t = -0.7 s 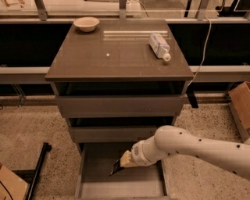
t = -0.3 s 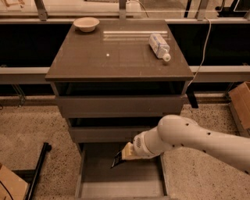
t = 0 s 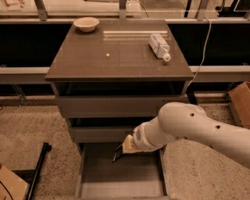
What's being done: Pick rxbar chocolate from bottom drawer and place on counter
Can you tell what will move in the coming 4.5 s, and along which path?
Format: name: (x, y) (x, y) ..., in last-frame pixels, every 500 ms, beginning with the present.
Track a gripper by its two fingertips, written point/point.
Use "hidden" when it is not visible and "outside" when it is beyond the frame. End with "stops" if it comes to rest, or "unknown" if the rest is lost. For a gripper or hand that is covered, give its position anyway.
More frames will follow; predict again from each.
black rxbar chocolate bar: (120, 152) (122, 150) (123, 134) (122, 111) (121, 88) (121, 70) (119, 53) (119, 41) (121, 41) (125, 63)
robot gripper: (123, 152)/(125, 148) (125, 148)/(127, 145) (126, 132)/(128, 128) (127, 108)/(128, 105) (127, 84)/(129, 81) (121, 64)/(125, 64) (121, 46)/(125, 46) (123, 33)/(126, 34) (123, 32)/(127, 33) (118, 31)/(129, 34)

